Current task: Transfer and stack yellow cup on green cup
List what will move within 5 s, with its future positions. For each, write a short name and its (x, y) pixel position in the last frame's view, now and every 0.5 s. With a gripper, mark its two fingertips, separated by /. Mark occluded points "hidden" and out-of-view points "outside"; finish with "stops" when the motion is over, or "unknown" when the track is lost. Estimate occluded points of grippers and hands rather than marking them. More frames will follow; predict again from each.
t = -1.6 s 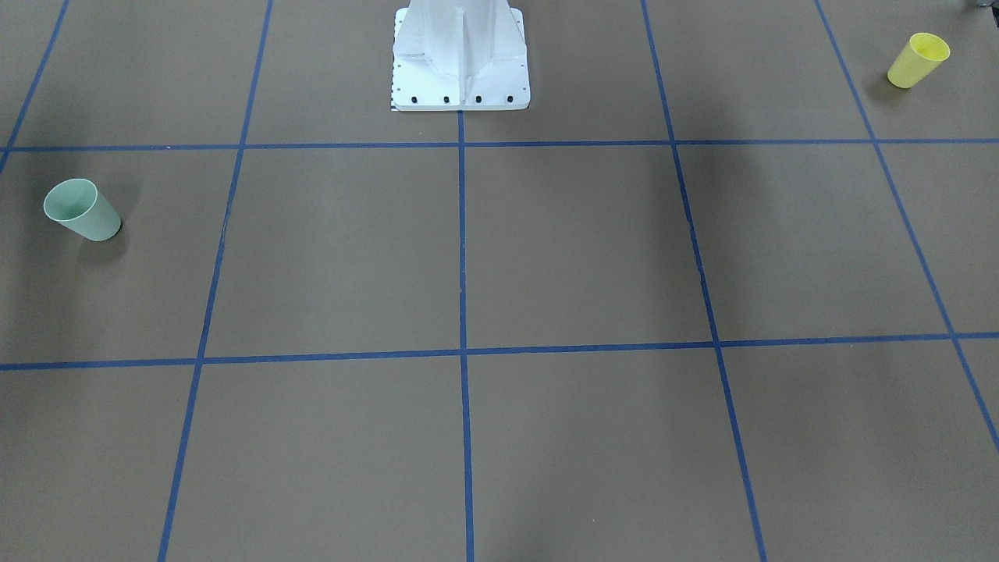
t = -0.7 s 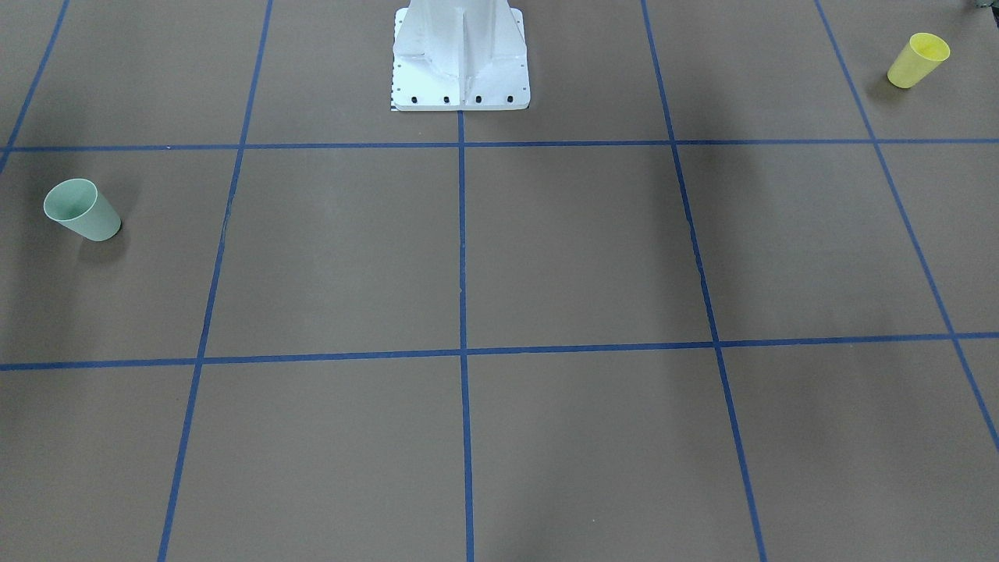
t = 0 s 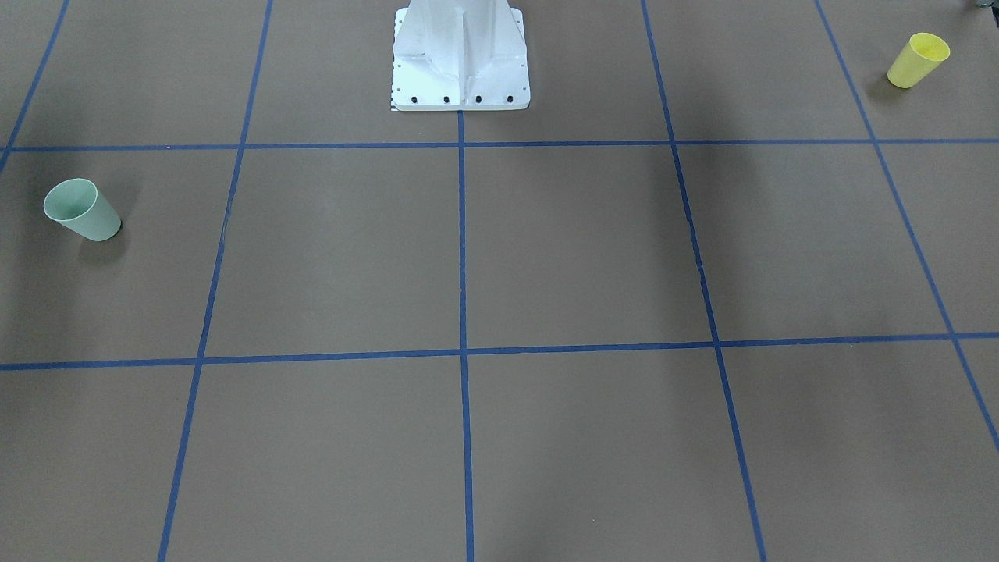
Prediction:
robot's left gripper: outside outside outside outside outside/(961, 186) (931, 186)/(901, 212) (892, 161)/(869, 197) (878, 135)/(874, 178) (899, 98)/(911, 142) (904, 81)/(930, 119) (887, 68)/(917, 100)

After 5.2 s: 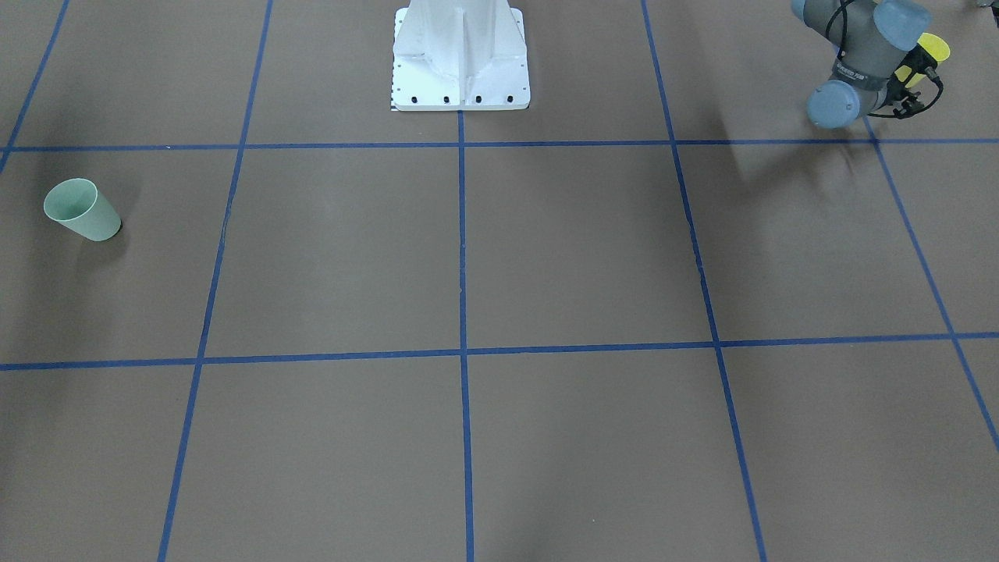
yellow cup: (918, 59) (918, 59) (918, 59) (918, 59) (920, 59) (922, 59) (937, 51) (952, 43) (970, 49) (984, 71) (984, 135)
robot's left gripper: (884, 64)/(915, 95) (894, 63)/(926, 93) (888, 62)/(920, 91) (893, 56)/(925, 85) (896, 55)/(928, 84) (896, 57)/(925, 84) (898, 57)/(920, 77) (926, 45)/(947, 66) (955, 43)/(970, 69) (974, 61)/(983, 90) (995, 103)/(997, 135)

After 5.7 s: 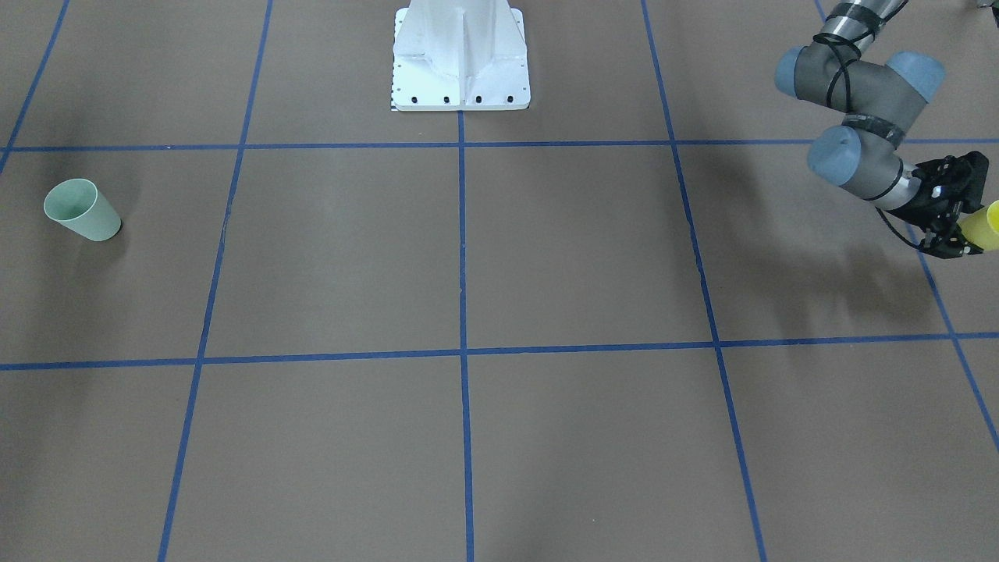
yellow cup: (985, 228) (863, 296) (741, 364) (639, 351) (542, 319) (452, 290) (447, 281) (432, 251) (426, 242) (421, 235) (418, 230)
robot's left gripper: (990, 215)/(982, 249) (907, 302)/(887, 335) (763, 370)/(724, 388) (604, 367)/(560, 366) (501, 336)/(460, 317) (469, 315)/(433, 289) (462, 303)/(427, 277) (448, 279)/(416, 252) (439, 265)/(409, 238) (435, 261)/(407, 234) (435, 254)/(406, 228)
robot's right gripper: outside outside outside outside (38, 250)/outside (199, 273)/(133, 292) (317, 266)/(253, 282) (365, 244)/(304, 260) (396, 236)/(336, 253) (411, 227)/(353, 243) (411, 230)/(359, 244)

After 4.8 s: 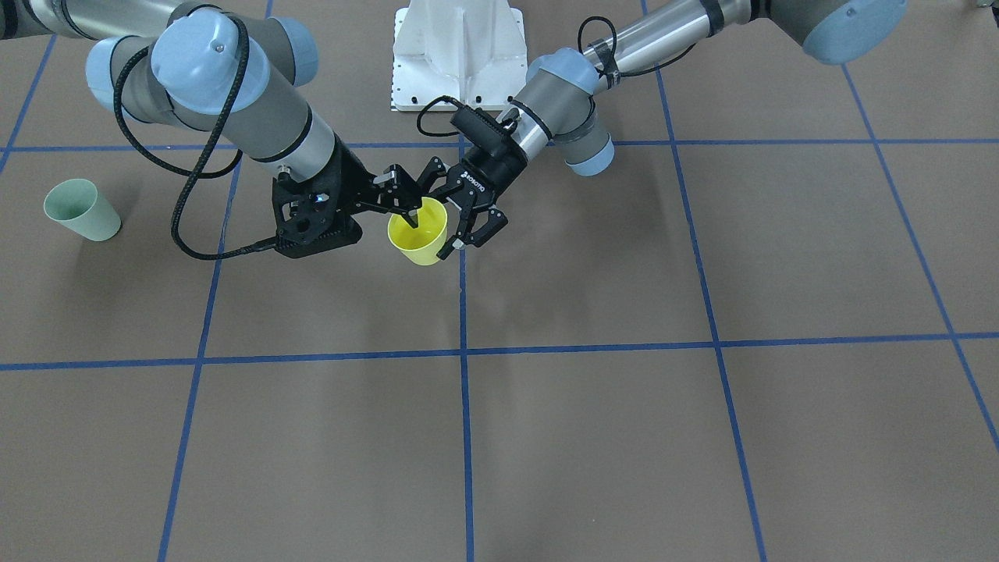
yellow cup: (418, 231) (418, 228) (418, 225) (418, 223) (418, 221) (417, 218) (417, 215) (286, 217) (155, 218) (78, 210) (47, 195)
robot's left gripper: (435, 258)/(406, 231) (435, 251)/(406, 225) (434, 250)/(406, 225) (434, 250)/(406, 225) (434, 250)/(405, 225) (432, 247)/(398, 215) (436, 243)/(395, 206) (439, 242)/(398, 205) (510, 298)/(459, 266) (618, 390)/(560, 369) (793, 448)/(723, 435)
robot's right gripper: (412, 227)/(357, 242) (411, 231)/(365, 244) (415, 227)/(370, 240) (408, 229)/(384, 236) (408, 227)/(388, 233) (401, 229)/(397, 230) (379, 235)/(377, 236) (282, 250)/(280, 251) (131, 244)/(128, 244) (17, 220)/(15, 220) outside

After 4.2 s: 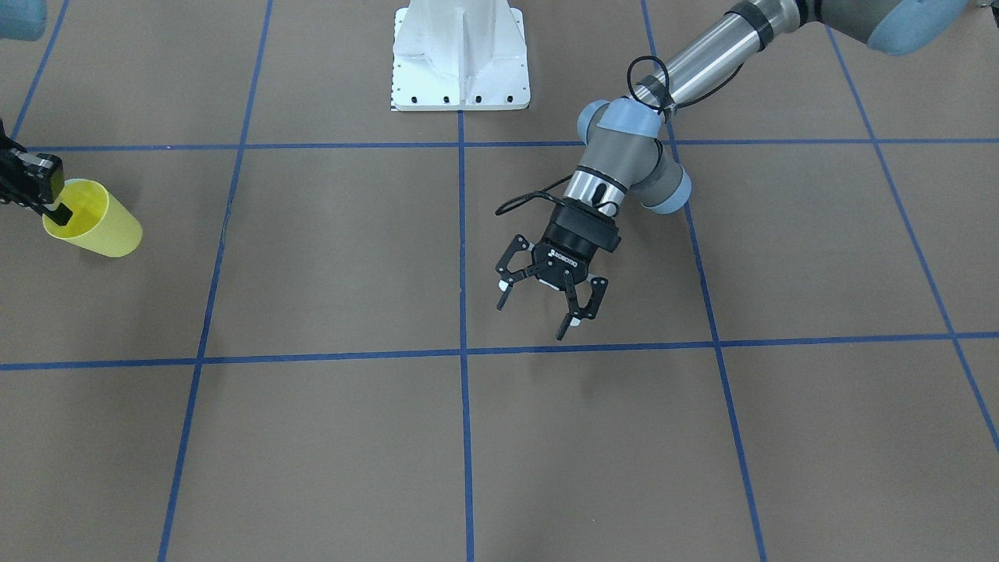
yellow cup: (94, 219) (63, 203) (36, 189) (40, 187) (44, 185) (50, 186) (58, 192) (66, 198) stops
robot's left gripper: (554, 340)/(499, 313) (694, 426)/(630, 410) (859, 442)/(788, 431) (900, 415)/(834, 407) (901, 413)/(834, 405) (902, 413)/(835, 405) (903, 413)/(835, 404) (916, 413)/(848, 404) outside/(939, 385) outside outside
robot's right gripper: (67, 227)/(64, 227) outside (5, 197)/(2, 197) (14, 191)/(11, 191) (18, 191)/(16, 191) (21, 196)/(19, 196) (27, 200)/(22, 201) (48, 197)/(5, 199) (35, 220)/outside outside outside

